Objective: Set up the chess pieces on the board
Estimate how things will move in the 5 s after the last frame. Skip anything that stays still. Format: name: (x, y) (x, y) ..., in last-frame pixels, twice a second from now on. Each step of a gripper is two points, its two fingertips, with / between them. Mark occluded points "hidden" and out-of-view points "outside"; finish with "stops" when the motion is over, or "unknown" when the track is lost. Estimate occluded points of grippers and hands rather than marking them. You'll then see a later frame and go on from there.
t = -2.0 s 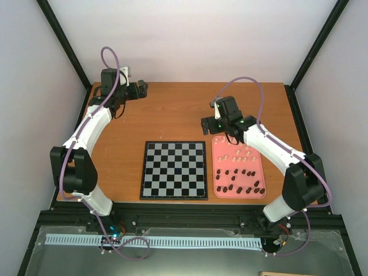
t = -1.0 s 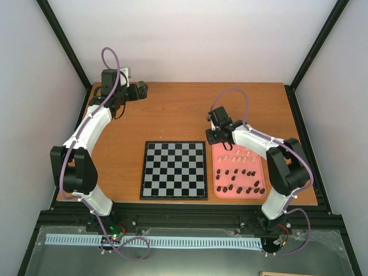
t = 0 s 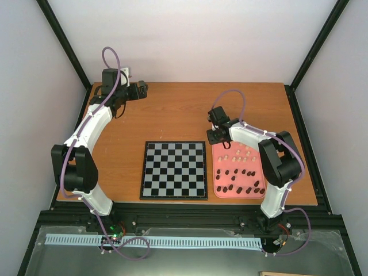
robot's left gripper: (129, 89)/(148, 86) (129, 89)/(148, 86) (129, 89)/(148, 87) (129, 90)/(148, 88) (121, 85)/(142, 82) (115, 84)/(137, 81) stops
robot's right gripper: (212, 138)/(219, 136) (213, 139)/(219, 138) (215, 139)/(217, 138) (207, 123)/(209, 122) (166, 132)/(168, 130) (153, 137)/(155, 136) (150, 141)/(151, 139) (149, 143)/(151, 141) (149, 142)/(150, 141) (148, 144)/(150, 142) (146, 146)/(152, 141)

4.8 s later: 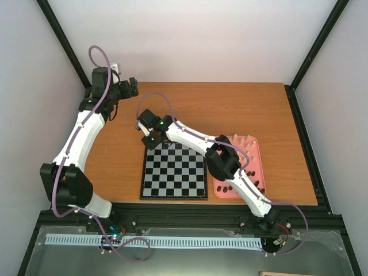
robot's right gripper: (147, 145)/(151, 142) (147, 145)/(156, 137) (192, 129)/(202, 124) (214, 135)/(223, 133) (220, 137)/(227, 135) (220, 137)/(226, 136) (221, 137)/(227, 136) (222, 136)/(224, 136) (206, 125)/(208, 124) (162, 135)/(163, 134) (150, 144)/(151, 143)

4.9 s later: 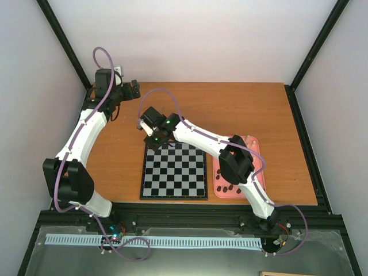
robot's right gripper: (151, 144)/(152, 143) (149, 147)/(150, 146) (148, 149)/(149, 148) (147, 148)/(148, 147) (147, 150)/(150, 147) (150, 153)/(154, 148) (181, 135)/(188, 130) (214, 136)/(222, 133) (220, 135)/(228, 132) (231, 124)/(240, 124) (246, 131)/(254, 131)

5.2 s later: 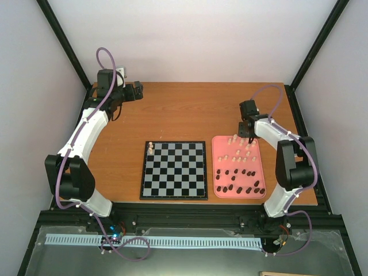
robot's right gripper: (247, 132)/(255, 133) (246, 136)/(252, 136) (247, 136)/(249, 136) (247, 124)/(250, 124) (191, 119)/(193, 118) (151, 146)/(153, 144) (148, 152)/(150, 150) (147, 154)/(149, 152) stops

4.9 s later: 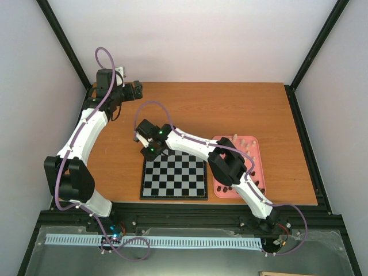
robot's right gripper: (147, 156)/(149, 154) (147, 157)/(149, 154) (147, 159)/(151, 155) (148, 159)/(154, 151) (185, 131)/(197, 124) (232, 131)/(245, 131) (234, 132)/(244, 131) (240, 137)/(251, 138) (238, 141)/(248, 141) (239, 142)/(246, 142) (242, 140)/(245, 141)

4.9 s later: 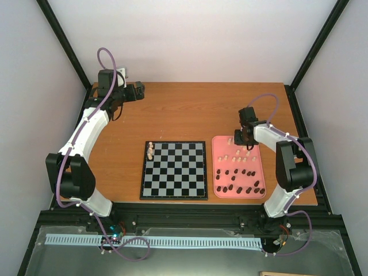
tall white chess piece: hidden hidden hidden hidden (217, 110) (200, 106) (196, 100) (194, 96) (193, 93) (194, 93) (196, 95)
robot's left gripper: (125, 90)/(145, 87) (125, 90)/(145, 87) (125, 90)/(145, 87) (131, 87)/(150, 85) (149, 84)/(157, 81) (177, 92)/(176, 85) (188, 93)/(186, 88) (190, 95)/(188, 89) (190, 96)/(190, 91) (191, 94)/(191, 94) (191, 95)/(191, 95)
robot's right gripper: (242, 141)/(244, 141) (244, 137)/(246, 137) (246, 128)/(248, 128) (241, 115)/(244, 115) (223, 107)/(225, 106) (206, 103)/(208, 102) (202, 97)/(204, 96) (202, 93)/(203, 92) stops

